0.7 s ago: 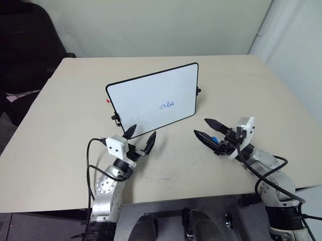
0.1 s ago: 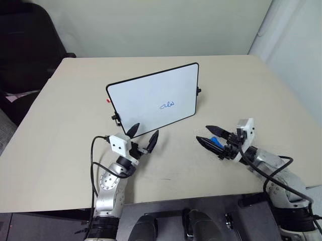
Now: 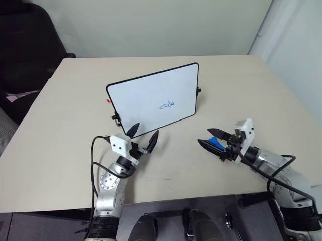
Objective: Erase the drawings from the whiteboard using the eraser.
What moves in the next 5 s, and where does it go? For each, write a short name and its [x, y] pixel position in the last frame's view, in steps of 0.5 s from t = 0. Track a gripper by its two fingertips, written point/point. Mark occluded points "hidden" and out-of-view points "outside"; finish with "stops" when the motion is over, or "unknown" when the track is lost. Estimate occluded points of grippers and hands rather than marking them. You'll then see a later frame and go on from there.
blue eraser: [217, 144] [218, 144] [218, 145] [211, 143] [193, 128] [175, 106] [172, 104] [166, 104] [154, 107] [156, 106] [175, 104]
left gripper: [139, 123]/[158, 130] [145, 128]/[164, 134] [146, 130]/[166, 136] [146, 131]/[165, 137] [145, 130]/[164, 137] stops
right gripper: [197, 139]/[207, 129] [206, 147]/[217, 138] [212, 152]/[222, 143] [207, 148]/[216, 142] [190, 132]/[197, 128] [172, 111]/[180, 108] [169, 107]/[176, 104] [163, 107]/[171, 103] [151, 110]/[158, 106] [153, 109]/[160, 105] [172, 106]/[179, 102]

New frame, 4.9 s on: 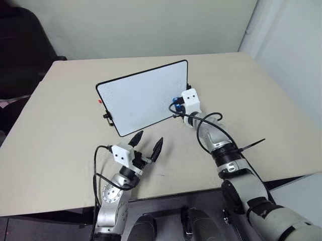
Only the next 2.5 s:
blue eraser: [178, 104] [166, 103] [154, 103] [165, 102] [198, 114] [212, 142]
right gripper: [175, 106]/[182, 102] [163, 106]/[170, 102] [151, 106]/[158, 102] [163, 105]/[170, 101] [195, 118]/[202, 113] [208, 146]/[216, 140]

